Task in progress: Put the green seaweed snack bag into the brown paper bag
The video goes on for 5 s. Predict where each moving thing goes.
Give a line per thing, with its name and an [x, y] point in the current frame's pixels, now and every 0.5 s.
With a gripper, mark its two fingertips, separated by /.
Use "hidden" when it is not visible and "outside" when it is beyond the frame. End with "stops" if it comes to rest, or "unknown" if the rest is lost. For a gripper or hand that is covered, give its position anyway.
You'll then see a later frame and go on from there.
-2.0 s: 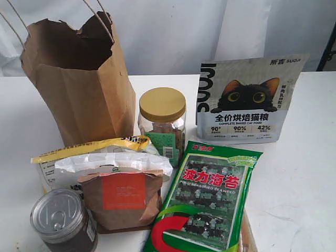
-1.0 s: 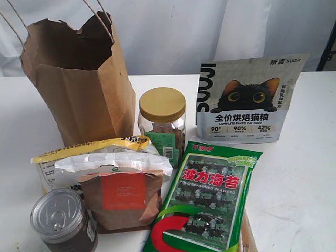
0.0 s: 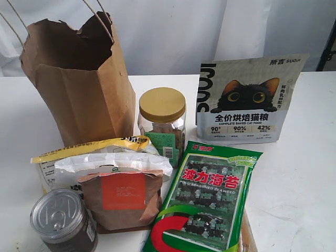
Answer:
black robot gripper: outside [26, 101]/[26, 94] [93, 119]/[94, 113] [124, 112]/[125, 107] [170, 114]/[170, 110] [197, 115]/[182, 110] [224, 116]/[194, 111] [247, 114]/[205, 110] [268, 141]/[220, 123] [280, 160]/[229, 134] [273, 168]/[229, 143]

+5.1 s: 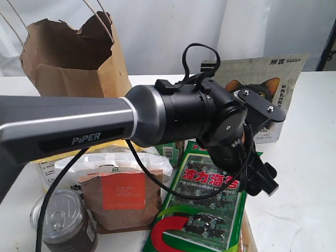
green seaweed snack bag: [204, 204] [203, 203] [197, 200] [200, 196] [216, 187] [229, 169] [219, 174] [211, 183] [216, 185] stops
black robot gripper: [271, 170]/[228, 144] [273, 181]/[231, 155] [246, 168]/[240, 165] [250, 151]/[245, 148] [259, 135]/[254, 131] [257, 117]/[252, 113] [242, 132]/[236, 128] [242, 161]/[236, 157] [256, 175]/[234, 158] [292, 201]/[232, 152] [282, 208]/[236, 160]

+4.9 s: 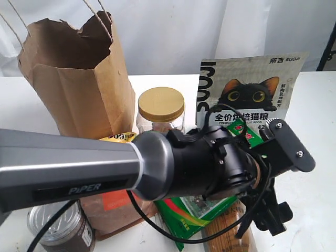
green seaweed snack bag: [217, 185] [217, 184] [217, 177] [236, 184] [242, 127] [203, 87] [141, 48] [72, 15] [50, 3] [65, 9] [78, 32]
black robot gripper: [286, 211]/[236, 160] [264, 195]/[236, 160] [246, 177]/[242, 172] [268, 180]/[264, 174] [273, 118]/[268, 113] [228, 64]/[223, 58] [184, 21]/[178, 16] outside outside outside [79, 7]/[77, 2]

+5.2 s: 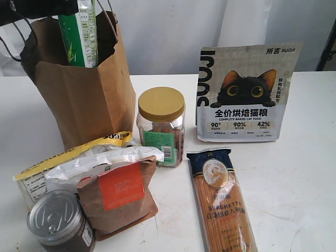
green seaweed snack bag: [81, 45] [87, 67] [93, 90] [94, 94] stops
black robot gripper: [79, 7]/[77, 2] outside outside outside outside [16, 72]/[13, 62] [16, 72]/[13, 62] outside outside outside outside

